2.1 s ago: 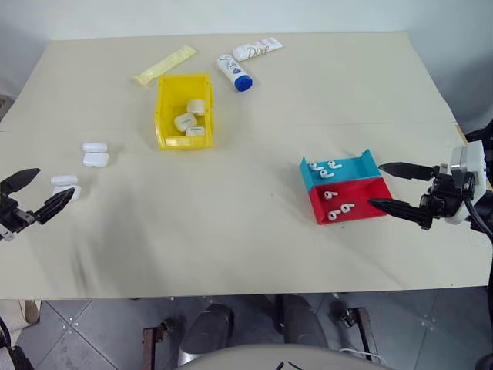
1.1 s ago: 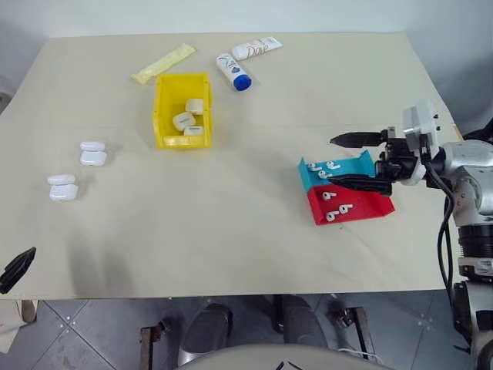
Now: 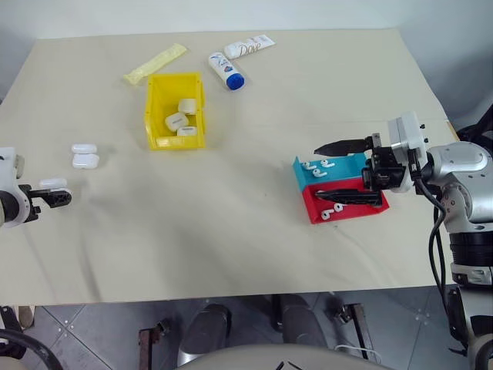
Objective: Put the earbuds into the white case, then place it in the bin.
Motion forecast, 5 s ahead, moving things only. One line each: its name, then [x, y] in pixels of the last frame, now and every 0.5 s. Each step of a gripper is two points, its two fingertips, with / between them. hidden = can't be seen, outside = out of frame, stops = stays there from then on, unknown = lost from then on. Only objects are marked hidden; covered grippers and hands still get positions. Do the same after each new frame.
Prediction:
white earbud case: [55, 191] [57, 189] [71, 183] [132, 161] [209, 166] [243, 176] [251, 186] [255, 192] stops
white earbud: [340, 207] [340, 207] [340, 207] hidden [351, 209] stops
white earbud: [327, 163] [328, 164] [329, 164] [334, 165] [339, 166] stops
white earbud: [319, 173] [320, 173] [321, 174] [326, 175] [331, 176] stops
left gripper: [62, 197]/[72, 197] [65, 192]/[76, 194] [78, 183]/[91, 188] [127, 156]/[150, 172] [203, 158]/[223, 182] [239, 166]/[255, 193] [246, 175]/[262, 203] [249, 181]/[267, 208] stops
right gripper: [313, 152]/[314, 193] [315, 152]/[316, 194] [319, 155]/[318, 196] [336, 164]/[327, 203] [380, 197]/[359, 228] [396, 216]/[373, 249] [366, 200]/[357, 233] [354, 200]/[354, 219] [350, 200]/[351, 217] [347, 203]/[349, 220] [345, 205]/[346, 215]

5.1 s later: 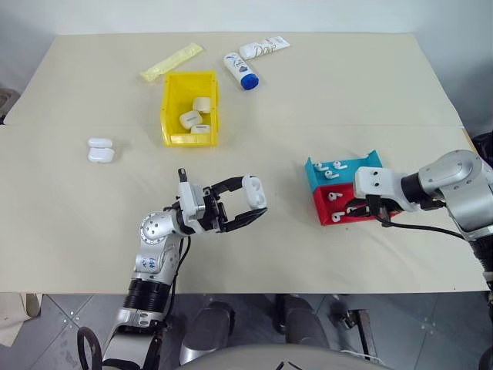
white earbud case: [254, 193] [266, 185] [281, 175] [282, 173] [281, 172] [283, 167] [283, 166] [280, 166] [276, 166] [275, 164] [257, 155]
white earbud: [351, 209] [328, 191] [300, 169] [290, 158] [285, 153] [279, 151] [285, 149] [283, 153] [282, 157] [281, 156] [261, 148]
left gripper: [249, 181]/[267, 208] [262, 174]/[279, 203] [278, 165]/[294, 197] [279, 165]/[293, 197] [278, 164]/[293, 196] [279, 161]/[295, 190] [280, 159]/[297, 188] [276, 159]/[293, 188] [273, 159]/[288, 188] [271, 156]/[287, 184] [252, 149]/[269, 175]
right gripper: [345, 205]/[346, 214] [324, 186]/[323, 196] [298, 163]/[294, 173] [290, 151]/[284, 162] [284, 145]/[278, 158] [277, 143]/[272, 156] [284, 141]/[279, 153] [286, 148]/[280, 165] [288, 156]/[281, 178] [307, 150]/[292, 190] [373, 170]/[348, 207]

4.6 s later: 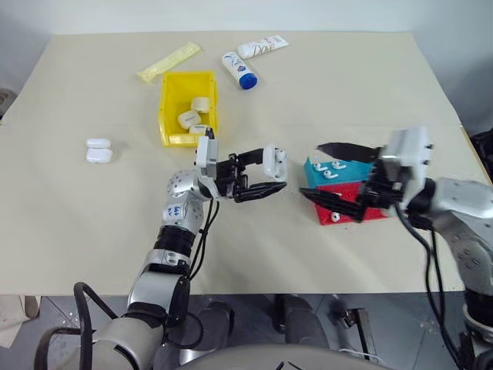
white earbud case: [275, 163] [252, 153] [244, 155] [246, 164] [246, 170] [244, 175] [243, 174] [251, 172] [263, 166] [270, 161] [276, 156]
white earbud: [280, 156] [257, 146] [248, 147] [251, 156] [250, 162] [248, 166] [247, 167] [255, 164] [267, 158] [275, 153] [283, 148]
white earbud: [338, 166] [336, 165] [335, 165] [335, 164] [332, 163] [330, 163] [330, 160] [328, 147] [317, 138] [299, 147] [280, 156]
left gripper: [270, 155]/[287, 183] [247, 147]/[265, 173] [239, 148]/[257, 175] [241, 156]/[261, 183] [241, 162]/[261, 189] [238, 167]/[259, 194] [237, 168]/[258, 194] [246, 165]/[266, 191] [258, 159]/[277, 184] [265, 155]/[283, 182] [272, 150]/[288, 180]
right gripper: [317, 147]/[298, 190] [387, 176]/[361, 212] [393, 167]/[371, 198] [355, 144]/[343, 167] [339, 149]/[332, 164] [333, 154]/[327, 169] [329, 153]/[323, 168] [327, 142]/[322, 154] [317, 134]/[311, 144] [300, 143]/[293, 152] [283, 152]/[274, 160]

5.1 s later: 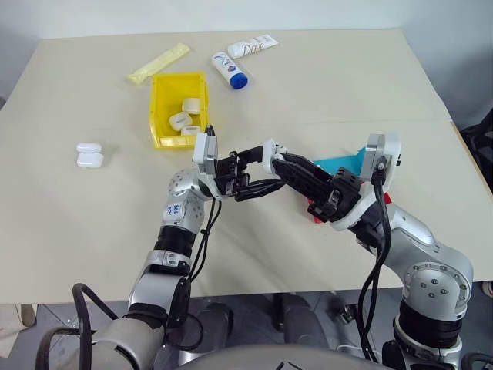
white earbud case: [273, 158] [280, 160] [282, 164] [281, 167] [280, 170] [279, 168] [279, 167] [278, 158] [261, 150] [247, 146] [248, 155]
white earbud: [280, 150] [287, 153] [289, 158] [288, 161] [287, 163] [285, 162] [285, 160] [284, 151] [266, 143] [252, 139] [253, 147]
white earbud: [277, 157] [282, 164] [284, 168] [285, 171] [285, 173] [285, 173] [286, 172] [280, 205] [275, 215] stops
left gripper: [270, 153]/[287, 182] [276, 155]/[290, 184] [278, 159]/[293, 187] [278, 161]/[292, 190] [277, 163]/[292, 192] [276, 161]/[290, 190] [275, 160]/[288, 189] [274, 149]/[289, 180] [256, 143]/[274, 171] [242, 139]/[260, 166] [243, 148]/[262, 175]
right gripper: [281, 154]/[272, 162] [285, 160]/[277, 170] [286, 163]/[278, 174] [287, 166]/[278, 177] [287, 170]/[279, 179] [290, 168]/[280, 179] [293, 166]/[281, 179] [310, 169]/[298, 182] [352, 183]/[332, 198] [432, 207]/[397, 225] [388, 163]/[366, 183]

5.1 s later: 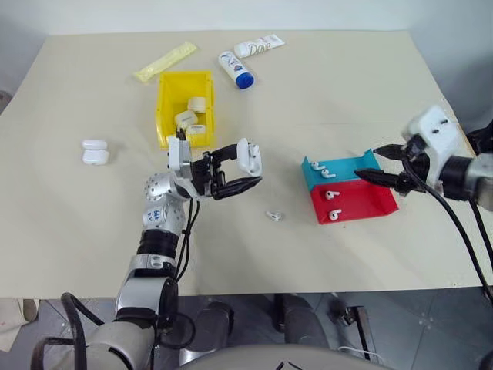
white earbud case: [249, 157] [246, 167] [247, 166] [246, 165] [245, 165] [244, 166] [243, 166] [243, 166] [258, 169] [272, 164] [280, 159]
white earbud: [253, 150] [250, 160] [251, 158] [250, 157] [249, 157] [248, 158] [247, 158] [247, 158] [263, 162] [279, 157] [288, 151]
white earbud: [327, 174] [329, 174] [327, 173] [324, 172] [323, 172] [322, 172] [322, 172] [323, 171] [325, 152] [304, 155] [291, 159]
left gripper: [244, 150]/[263, 178] [241, 160]/[260, 187] [242, 159]/[261, 186] [240, 158]/[260, 184] [240, 158]/[260, 184] [239, 159]/[259, 184] [238, 159]/[259, 184] [238, 159]/[258, 184] [253, 162]/[272, 189] [268, 157]/[284, 186] [277, 152]/[291, 182]
right gripper: [373, 150]/[354, 171] [347, 146]/[337, 160] [337, 157]/[328, 170] [329, 160]/[323, 170] [326, 162]/[320, 172] [323, 165]/[318, 174] [321, 167]/[317, 175] [323, 167]/[319, 174] [325, 149]/[319, 158] [307, 153]/[298, 161] [295, 156]/[285, 163]

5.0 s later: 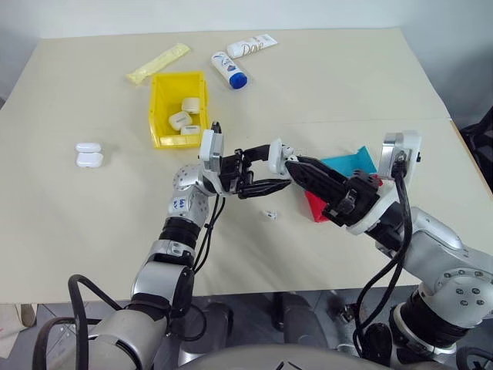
white earbud case: [280, 159] [281, 160] [287, 169] [283, 168] [276, 165] [274, 165] [274, 169] hidden [267, 157] [224, 123] [180, 95]
white earbud: [288, 151] [288, 153] [293, 162] [290, 162] [282, 159] [280, 159] [280, 163] hidden hidden hidden hidden
white earbud: [291, 159] [285, 159] [291, 173] [288, 175] [281, 174] [279, 173] [279, 177] hidden hidden hidden hidden
left gripper: [277, 152]/[291, 182] [278, 153]/[293, 183] [283, 161]/[297, 192] [280, 161]/[293, 191] [272, 158]/[286, 188] [271, 157]/[284, 187] [273, 159]/[280, 189] [281, 153]/[288, 183] [266, 144]/[272, 175] [220, 115]/[235, 135] [177, 87]/[196, 101]
right gripper: [295, 156]/[285, 163] [289, 156]/[278, 163] [294, 170]/[285, 180] [290, 170]/[281, 181] [287, 172]/[276, 189] [291, 170]/[280, 190] [316, 167]/[303, 187] [266, 161]/[263, 166] [287, 165]/[285, 170] [320, 172]/[307, 203] [334, 167]/[315, 200]

